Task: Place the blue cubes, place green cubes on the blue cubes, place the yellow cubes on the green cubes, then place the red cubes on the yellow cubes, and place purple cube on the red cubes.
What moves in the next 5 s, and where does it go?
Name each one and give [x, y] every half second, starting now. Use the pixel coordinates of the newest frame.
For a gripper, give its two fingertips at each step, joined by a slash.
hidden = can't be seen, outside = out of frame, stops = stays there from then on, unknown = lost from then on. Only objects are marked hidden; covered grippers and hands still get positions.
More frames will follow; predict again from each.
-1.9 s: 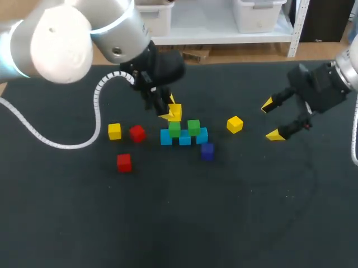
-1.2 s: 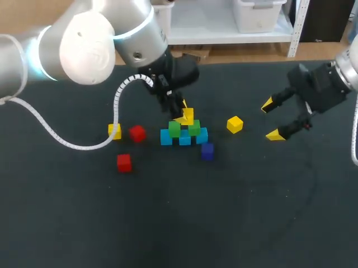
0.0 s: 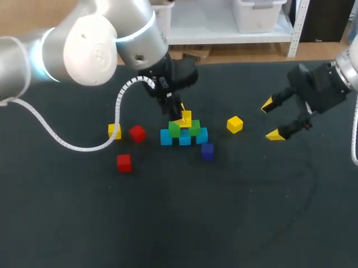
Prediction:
robot's left gripper: [182, 114]/[182, 122] [181, 114]/[181, 122] [181, 114]/[181, 122] [181, 114]/[181, 122] [181, 114]/[181, 122] [181, 114]/[181, 124] [180, 106]/[180, 127] [153, 97]/[153, 122] [122, 105]/[120, 130] [116, 113]/[115, 137] [113, 116]/[112, 139]

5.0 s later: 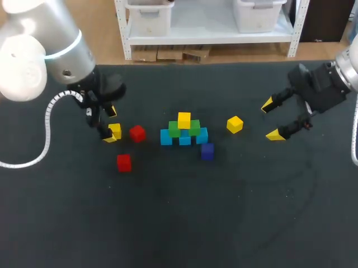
yellow cube: [115, 131] [115, 131] [116, 130] [128, 123] [143, 115] [155, 115] [163, 116] [170, 118] stops
robot's left gripper: [113, 116]/[112, 139] [112, 121]/[112, 138] [112, 125]/[112, 133] [117, 112]/[117, 120] [139, 108]/[138, 117] [152, 109]/[151, 118] [161, 110]/[160, 119] [168, 112]/[167, 120] stops

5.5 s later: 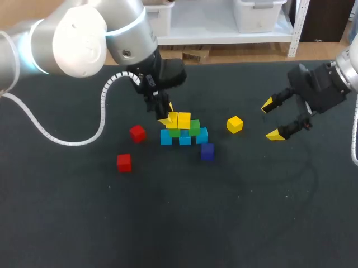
robot's left gripper: [170, 114]/[168, 122] [170, 112]/[168, 123] [169, 101]/[165, 125] [149, 93]/[144, 119] [121, 98]/[113, 127] [101, 101]/[93, 132] [98, 102]/[91, 134] stops
robot's right gripper: [269, 137]/[264, 111] [269, 137]/[264, 111] [269, 137]/[264, 111] [269, 137]/[264, 111] [269, 137]/[264, 111] [269, 137]/[264, 111] [270, 138]/[264, 111] [255, 133]/[238, 107] [250, 124]/[230, 102] [247, 128]/[227, 108] [242, 128]/[229, 115]

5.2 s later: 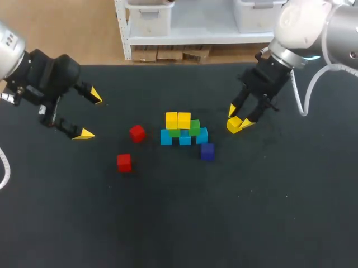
yellow cube: [235, 125] [233, 121] [229, 113] [219, 114] [210, 114] [203, 115] [200, 118] [199, 119] stops
robot's right gripper: [240, 127]/[231, 118] [237, 122]/[231, 115] [232, 114]/[229, 107] [220, 115]/[220, 107] [210, 116]/[210, 108] [205, 117]/[205, 108] [202, 121]/[201, 112] [200, 121]/[199, 112] stops

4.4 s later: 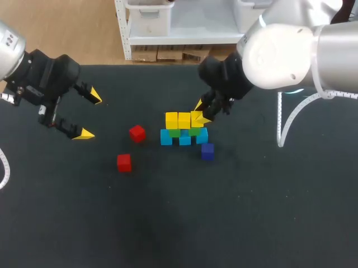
robot's left gripper: [98, 102]/[91, 135] [98, 102]/[91, 135] [98, 102]/[91, 135] [98, 102]/[91, 135] [98, 102]/[91, 135] [98, 102]/[91, 135] [98, 102]/[91, 135] [98, 102]/[91, 135] [98, 102]/[91, 135] [98, 102]/[91, 135] [105, 109]/[96, 142]
robot's right gripper: [199, 121]/[198, 113] [199, 121]/[198, 113] [198, 121]/[197, 113] [198, 124]/[197, 110] [207, 123]/[206, 100] [211, 120]/[211, 112] [213, 118]/[213, 117] [214, 119]/[214, 119] [240, 128]/[240, 116] [261, 143]/[260, 117] [262, 141]/[260, 116]

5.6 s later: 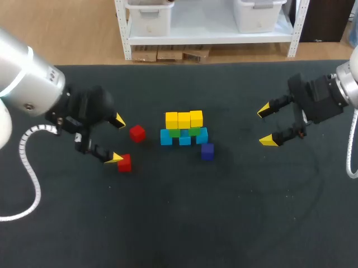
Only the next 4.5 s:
red cube: [124, 163] [124, 163] [124, 163] [125, 164] [130, 142] [133, 108] [157, 97] [182, 101] [189, 105] [191, 108]
robot's left gripper: [122, 127]/[119, 158] [126, 139]/[126, 168] [123, 148]/[124, 175] [123, 157]/[124, 166] [128, 136]/[128, 146] [127, 96]/[128, 106] [156, 89]/[156, 98] [183, 94]/[182, 103] [193, 98]/[192, 106] [190, 100]/[190, 108]

